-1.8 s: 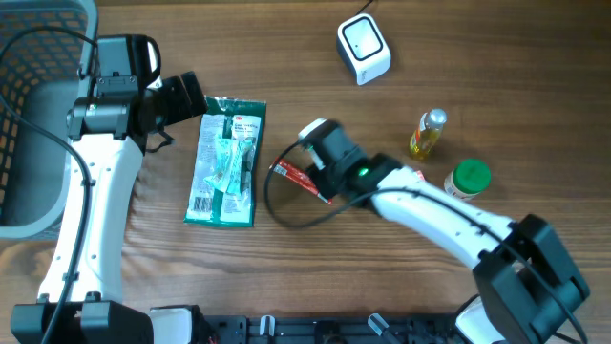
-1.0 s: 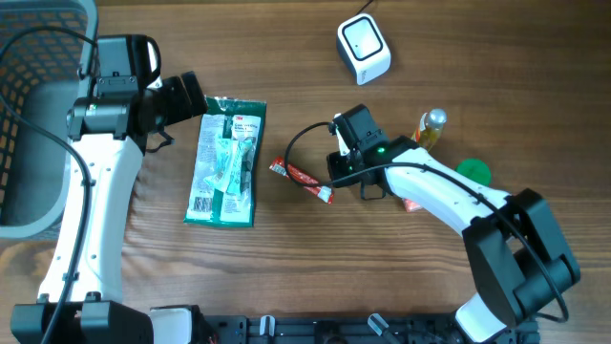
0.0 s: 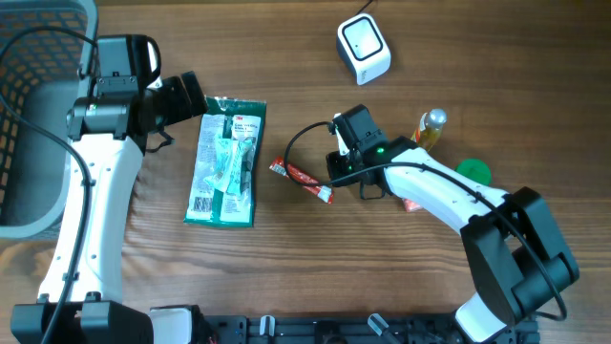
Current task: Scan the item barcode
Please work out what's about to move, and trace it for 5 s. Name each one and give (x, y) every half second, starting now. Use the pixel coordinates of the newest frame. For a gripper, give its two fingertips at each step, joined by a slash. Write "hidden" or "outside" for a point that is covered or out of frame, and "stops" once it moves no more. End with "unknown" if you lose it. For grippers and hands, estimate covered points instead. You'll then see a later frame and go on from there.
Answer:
robot's right gripper: (331, 170)/(343, 166) (332, 167)/(344, 164) (331, 170)/(342, 167) (333, 169)/(344, 166) (336, 172)/(340, 172) (330, 188)/(333, 188) (317, 189)/(334, 190) (323, 187)/(342, 188) (312, 190)/(326, 188) (312, 197)/(325, 194) (315, 202)/(328, 199)

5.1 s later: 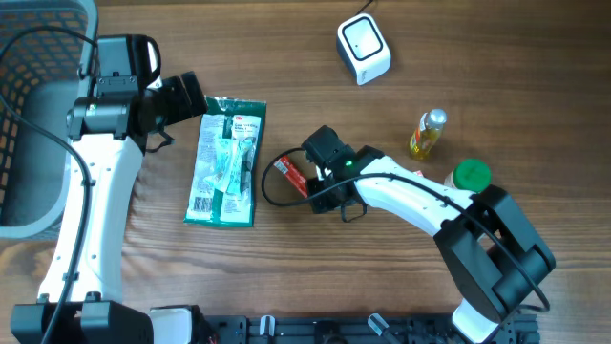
red stick sachet: (300, 184) (305, 183) (317, 172) (321, 168) (322, 167) (323, 167) (324, 166) stops
robot's right gripper: (314, 201)/(327, 198) (312, 201)/(314, 200) (325, 185)/(327, 184) (332, 183)/(333, 182) (331, 182)/(333, 182) (327, 184)/(338, 180) (329, 186)/(345, 184) (334, 188)/(348, 187) (335, 187)/(342, 187) (345, 181)/(346, 181) (342, 185)/(343, 185)

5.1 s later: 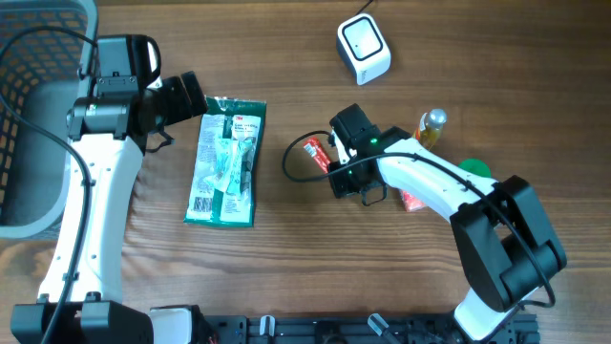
red stick sachet: (327, 167) (313, 187) (300, 207) (300, 210) (300, 210) (299, 207) (297, 203) (295, 198) (312, 105) (330, 47) (349, 41)
robot's right gripper: (340, 187)/(341, 186) (331, 194)/(332, 194) (330, 218)/(331, 217) (331, 219)/(331, 218) (330, 219)/(331, 218) (329, 217)/(330, 216) (329, 216)/(329, 215) (326, 207)/(326, 205) (345, 123)/(347, 122) (364, 52)/(365, 51) (378, 35)/(378, 34)

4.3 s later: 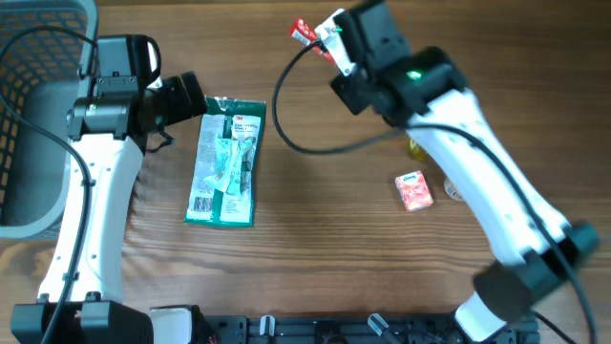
red stick sachet: (323, 49) (342, 43) (361, 38) (370, 36) (362, 57) hidden hidden (369, 168) (375, 167) (381, 167) (383, 166)
robot's right gripper: (357, 70)/(358, 69) (372, 45)/(372, 44) (394, 30)/(394, 29) (384, 52)/(384, 50) (374, 71)/(374, 69) (384, 76)/(385, 75) (367, 155)/(368, 155) (382, 188)/(383, 188) (389, 181)/(391, 181) (376, 179)/(405, 182) (362, 175)/(394, 180)

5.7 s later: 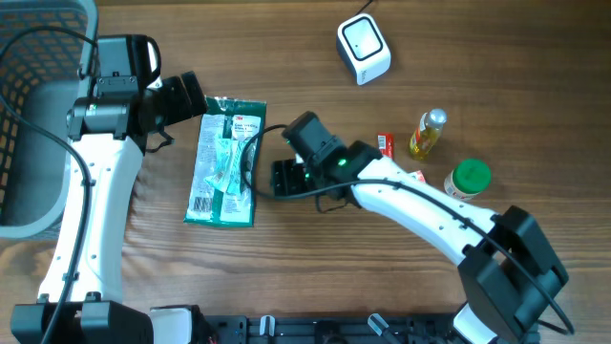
robot's left gripper: (149, 109)/(197, 93) (149, 109)/(197, 93) (148, 104)/(197, 89) (167, 136)/(213, 121) (192, 147)/(213, 140) (198, 160)/(214, 155) (200, 161)/(218, 155) (204, 176)/(223, 169) (217, 173)/(219, 172) stops
robot's right gripper: (271, 184)/(305, 179) (253, 192)/(293, 183) (257, 194)/(298, 185) (259, 191)/(301, 182) stops

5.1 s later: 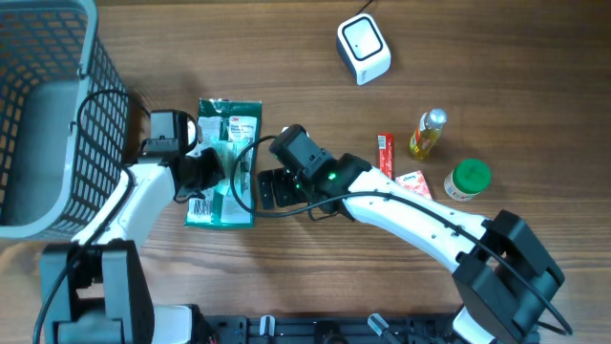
small light teal packet: (227, 166) (228, 167) (229, 168) (231, 165) (237, 157) (251, 156) (270, 163) (280, 168) (285, 172) stops
robot's left gripper: (217, 173)/(217, 173) (216, 167)/(216, 167) (208, 177)/(224, 170) (221, 177)/(222, 176) (222, 157)/(222, 157) (243, 165)/(243, 165) (277, 180)/(277, 180) (278, 180)/(279, 180) (273, 186)/(275, 186) (266, 190)/(270, 189) (248, 192)/(248, 192)
robot's right gripper: (261, 190)/(303, 181) (272, 181)/(309, 177) (276, 182)/(314, 179) (276, 182)/(314, 179) (277, 171)/(312, 170) (277, 153)/(296, 155) (273, 155)/(292, 156) (286, 154)/(287, 154) stops

